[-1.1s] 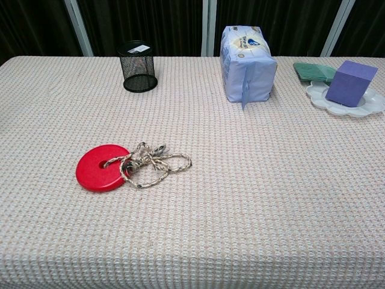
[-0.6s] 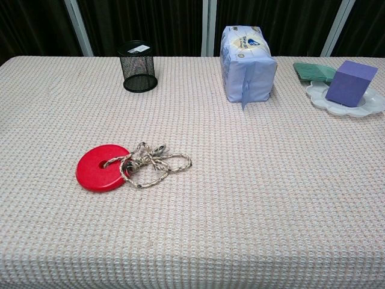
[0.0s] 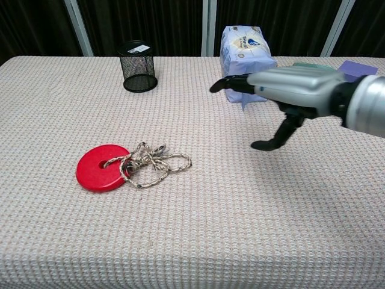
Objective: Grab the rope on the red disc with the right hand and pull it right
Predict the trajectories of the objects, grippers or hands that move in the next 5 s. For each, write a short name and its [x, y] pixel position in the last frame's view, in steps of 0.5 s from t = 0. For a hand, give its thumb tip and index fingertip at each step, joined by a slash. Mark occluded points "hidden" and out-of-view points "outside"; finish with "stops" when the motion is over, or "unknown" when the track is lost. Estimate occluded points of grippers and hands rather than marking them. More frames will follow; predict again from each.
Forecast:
red disc: [104, 168] [104, 168] [104, 168] [104, 168] [104, 168] [104, 168] [104, 168] [149, 162] [253, 154] [328, 151] [351, 149]
knotted beige rope: [149, 164] [149, 164] [149, 165] [149, 167] [149, 166] [150, 161] [150, 152] [205, 134] [304, 132] [361, 139] [361, 138]
right robot hand: [251, 145]/[210, 91] [194, 161]/[156, 113] [167, 174]/[132, 131] [159, 173]/[132, 141] [162, 159]/[153, 153] [168, 146]/[165, 147] [173, 132]/[170, 132] [250, 111]/[247, 111] [319, 105]/[316, 104] outside outside

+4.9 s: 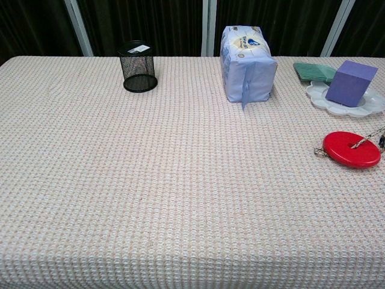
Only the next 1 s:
knotted beige rope: [368, 142] [332, 123] [319, 129]
right robot hand: outside [315, 102]/[312, 101] [366, 138]/[322, 74]

